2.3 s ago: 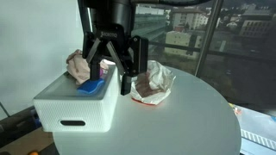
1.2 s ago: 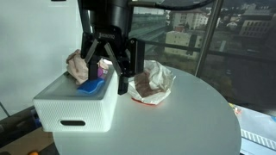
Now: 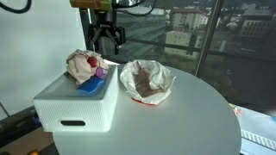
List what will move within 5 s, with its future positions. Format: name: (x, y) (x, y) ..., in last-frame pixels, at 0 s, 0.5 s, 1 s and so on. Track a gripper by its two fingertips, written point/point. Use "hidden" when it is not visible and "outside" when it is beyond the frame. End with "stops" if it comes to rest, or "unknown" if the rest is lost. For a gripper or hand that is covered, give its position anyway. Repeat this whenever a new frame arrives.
pale pink cloth: (84, 67) (84, 67) (85, 68) (86, 69) (87, 67) (87, 56) (89, 38) (117, 36) (141, 38) (147, 57) (145, 71)
gripper: (117, 54)/(98, 52) (108, 57)/(91, 54) (90, 59)/(71, 58) (91, 71)/(76, 72) (86, 70)/(81, 70) (83, 53)/(81, 53) (77, 14)/(74, 14) outside (136, 13)/(134, 13) (146, 32)/(143, 32) (140, 52)/(138, 52)

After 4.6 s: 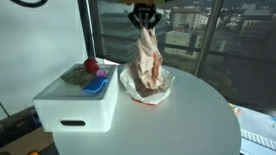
pale pink cloth: (148, 61) (145, 73) (146, 77) (146, 81) (147, 83) stops
red plush radish with green leaves: (81, 72) (81, 72) (81, 72) (81, 72) (81, 72) (81, 72) (81, 72) (81, 72) (81, 72) (82, 71) (85, 67)
gripper: (146, 37)/(144, 37) (140, 53)/(138, 53) (145, 58)/(143, 58) (148, 70)/(146, 69) (153, 77)/(152, 77) (154, 84)/(149, 81) (155, 71)/(142, 64) (133, 55)/(116, 48) (109, 58)/(90, 57) (98, 66)/(80, 66) (96, 67)/(85, 68)

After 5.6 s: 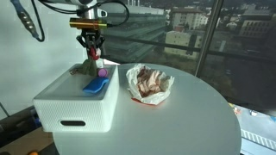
red plush radish with green leaves: (89, 63) (113, 60) (137, 58) (143, 64) (146, 72) (149, 80) (147, 78) (149, 77) stops
gripper: (96, 54)/(92, 54) (110, 28)/(106, 28) (143, 46)/(140, 45) (158, 70)/(154, 70) (159, 66)/(156, 66) (155, 73)/(152, 73) (150, 73)/(144, 72) (160, 63)/(146, 62) (177, 67)/(160, 66) (172, 80)/(156, 79) (179, 85)/(163, 85)

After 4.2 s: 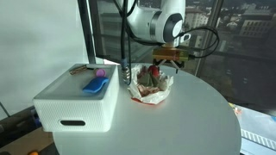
pale pink cloth: (149, 84) (149, 84) (149, 84) (149, 84) (149, 84) (150, 84) (151, 84) (152, 82) (152, 81) stops
white and red plastic bag: (150, 84) (150, 84) (150, 84) (150, 84) (150, 84) (150, 84) (151, 84) (153, 82) (156, 80) (158, 78) (160, 75)
gripper: (176, 73)/(160, 71) (174, 84)/(159, 83) (180, 83)/(164, 83) (181, 85)/(166, 85) (178, 86)/(166, 86) (175, 88)/(171, 89) (174, 87)/(173, 87) (181, 79)/(180, 79) (181, 70)/(181, 70) (182, 57)/(182, 57) (180, 49)/(180, 49)

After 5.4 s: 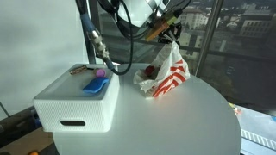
red plush radish with green leaves: (152, 74) (155, 76) (157, 77) (158, 77) (158, 77) (158, 77) (158, 77) (158, 77) (157, 77) (152, 74) (150, 72)
white and red plastic bag: (163, 73) (164, 77) (166, 76) (167, 77) (167, 77) (167, 77) (167, 77) (166, 77) (166, 77) (162, 76) (157, 75)
gripper: (179, 45)/(178, 45) (174, 53)/(169, 56) (179, 34)/(165, 44) (156, 48)/(140, 53) (152, 52)/(136, 55) (149, 64)/(134, 65) (151, 72)/(137, 72) (148, 76)/(138, 75) (144, 79)/(141, 78) (140, 74)/(140, 74) (139, 62)/(139, 62)

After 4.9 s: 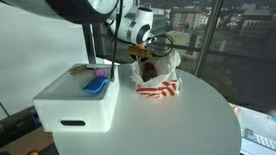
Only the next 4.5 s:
pale pink cloth: (152, 80) (151, 81) (151, 82) (149, 83) (148, 85) stops
red plush radish with green leaves: (150, 71) (150, 72) (151, 78) stops
white and red plastic bag: (157, 75) (157, 74) (155, 73) (152, 75) (150, 76) stops
gripper: (139, 65)/(138, 65) (139, 54)/(139, 54) (137, 50)/(137, 50) (130, 56)/(123, 57) (129, 57)/(114, 59) (118, 66)/(102, 69) (113, 63)/(97, 66) (106, 65)/(90, 69) (104, 72)/(87, 75) (102, 75)/(93, 77)

